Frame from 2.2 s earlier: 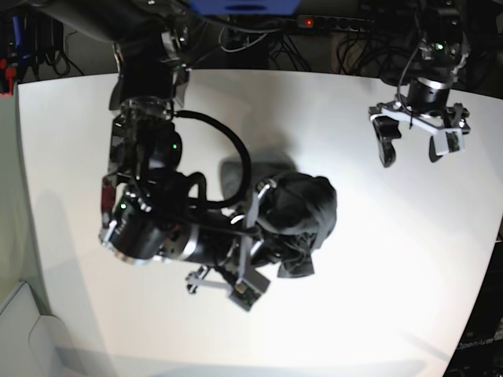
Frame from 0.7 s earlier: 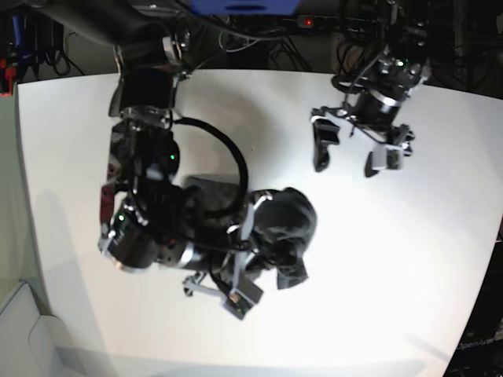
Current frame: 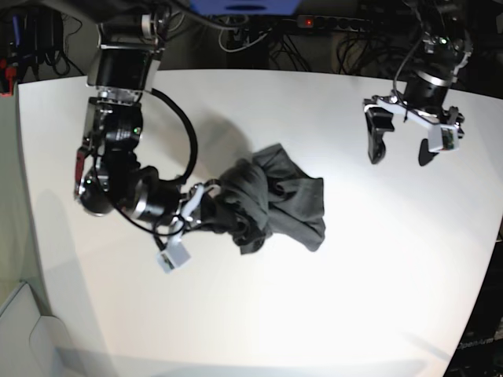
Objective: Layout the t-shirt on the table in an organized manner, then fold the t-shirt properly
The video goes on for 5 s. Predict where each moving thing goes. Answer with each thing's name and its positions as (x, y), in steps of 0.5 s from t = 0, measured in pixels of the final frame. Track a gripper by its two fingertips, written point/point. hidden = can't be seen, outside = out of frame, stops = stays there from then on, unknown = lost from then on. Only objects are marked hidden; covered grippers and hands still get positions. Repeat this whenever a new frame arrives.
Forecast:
dark grey t-shirt: (273, 199) (272, 201) (273, 206) (272, 206) (272, 206) (272, 206) (272, 206) (273, 206) (278, 208) (258, 218) (255, 222)
robot's left gripper: (416, 163)/(373, 159) (399, 164)/(355, 158) (399, 168)/(354, 162) (361, 175)/(316, 164) (349, 178)/(304, 165) (345, 166)/(302, 155) (344, 165)/(301, 155) (344, 166)/(301, 155) (343, 166)/(300, 155) (321, 178)/(277, 168) (278, 196)/(232, 178)
robot's right gripper: (235, 228)/(234, 229) (238, 245)/(237, 245) (246, 261)/(230, 262) (184, 222)/(164, 230) (225, 190)/(206, 207) (215, 222)/(196, 237) (239, 209)/(221, 227) (235, 213)/(225, 222) (238, 220)/(236, 221) (203, 218)/(201, 218) (205, 209)/(203, 208)

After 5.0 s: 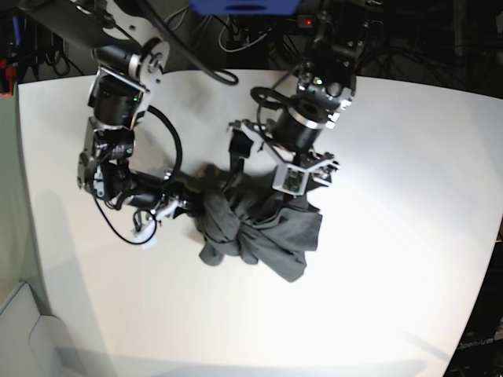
dark grey t-shirt: (255, 222) (253, 222) (251, 222) (251, 221) (253, 221) (254, 221) (254, 220) (253, 220) (256, 212) (272, 201) (278, 190)
robot's left gripper: (278, 196)/(232, 178) (275, 210)/(233, 190) (253, 190)/(214, 164) (242, 190)/(225, 179) (244, 197)/(222, 183) (254, 204)/(224, 186) (258, 204)/(228, 187) (252, 206)/(223, 189) (239, 197)/(234, 193) (283, 185)/(277, 182) (326, 170)/(322, 168)

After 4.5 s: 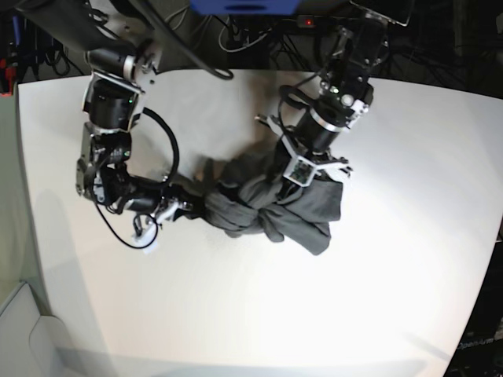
dark grey t-shirt: (272, 201) (278, 190) (294, 179) (351, 165) (313, 215) (269, 259) (286, 237) (305, 213) stops
robot's left gripper: (283, 185)/(277, 182) (326, 170)/(322, 168) (359, 147)/(356, 146) (410, 153)/(406, 153) (357, 234)/(353, 234) (301, 328)/(296, 327) (406, 271)/(402, 271) (440, 200)/(429, 202) (467, 159)/(423, 169) (461, 149)/(415, 157) (460, 146)/(414, 155)
robot's right gripper: (201, 213)/(199, 212) (198, 217)/(197, 216) (190, 218)/(189, 217) (187, 220)/(186, 220) (178, 231)/(177, 231) (123, 226)/(122, 226) (126, 219)/(125, 219) (178, 242)/(175, 243) (197, 263)/(185, 266) (204, 248)/(183, 262) (187, 252)/(166, 260)

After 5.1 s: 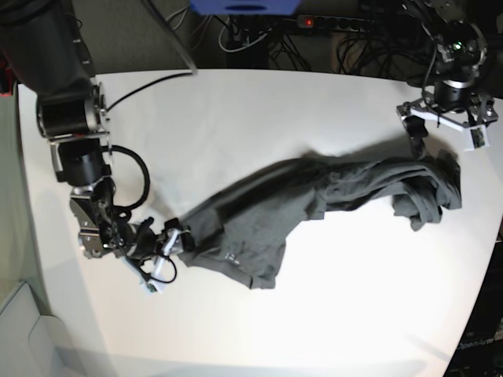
dark grey t-shirt: (307, 209) (307, 209) (255, 231) (203, 256) (151, 280) (127, 285) (150, 276) (181, 263) (200, 249) (220, 235) (226, 232)
robot's left gripper: (461, 146)/(415, 154) (461, 146)/(415, 155) (460, 147)/(415, 155) (460, 156)/(415, 166) (461, 146)/(415, 155) (461, 146)/(416, 155) (461, 144)/(416, 153) (461, 143)/(416, 152) (459, 143)/(415, 152) (459, 143)/(414, 152) (394, 221)/(343, 218)
robot's right gripper: (192, 248)/(171, 255) (190, 248)/(189, 249) (96, 321)/(95, 322) outside outside outside outside (236, 342)/(234, 343) (302, 246)/(300, 249) (317, 218)/(305, 238) (219, 246)/(204, 260)

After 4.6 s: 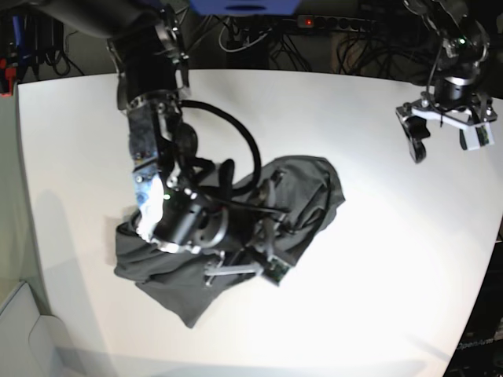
dark grey t-shirt: (224, 232) (226, 232) (228, 232) (248, 227) (296, 214) (326, 205) stops
robot's left gripper: (457, 150)/(412, 159) (376, 218)/(328, 214) (352, 203)/(309, 201) (385, 199)/(382, 199) (437, 192)/(435, 192) (452, 178)/(428, 180) (398, 284)/(366, 278) (319, 281)/(296, 265) (317, 282)/(300, 257) (303, 263)/(290, 235) (302, 250)/(290, 224)
robot's right gripper: (295, 229)/(282, 248) (203, 249)/(187, 262) (170, 243)/(154, 254) (169, 225)/(153, 236) (211, 186)/(196, 199) (224, 174)/(210, 187) (220, 161)/(206, 174) (203, 163)/(189, 175) (205, 166)/(191, 179) (205, 171)/(190, 183) (209, 164)/(195, 175)

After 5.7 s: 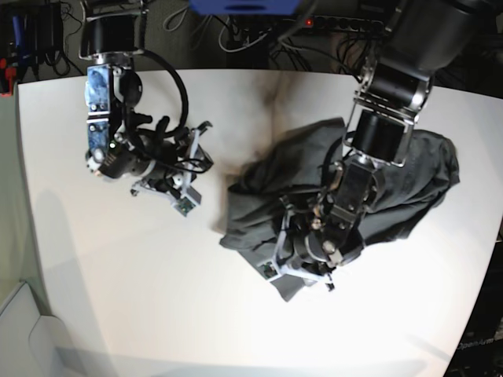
dark grey t-shirt: (329, 204) (329, 204) (329, 204) (334, 205) (346, 202) (361, 198) (369, 196) (369, 196) (368, 196) (360, 198) (345, 201)
robot's left gripper: (297, 260)/(284, 234) (306, 264)/(291, 242) (301, 247)/(294, 237) (336, 272)/(335, 271) (473, 257)/(472, 257) (470, 223)/(469, 223) (470, 209)/(469, 209) (466, 209)/(465, 208) (457, 210)/(456, 210) (408, 212)/(407, 212) (404, 208)/(403, 208)
robot's right gripper: (210, 164)/(196, 175) (210, 164)/(196, 175) (207, 162)/(193, 174) (207, 162)/(193, 174) (208, 163)/(195, 175) (281, 157)/(268, 170) (286, 176)/(273, 185) (303, 203)/(290, 210) (304, 198)/(291, 205) (307, 185)/(294, 189) (257, 215)/(243, 216)

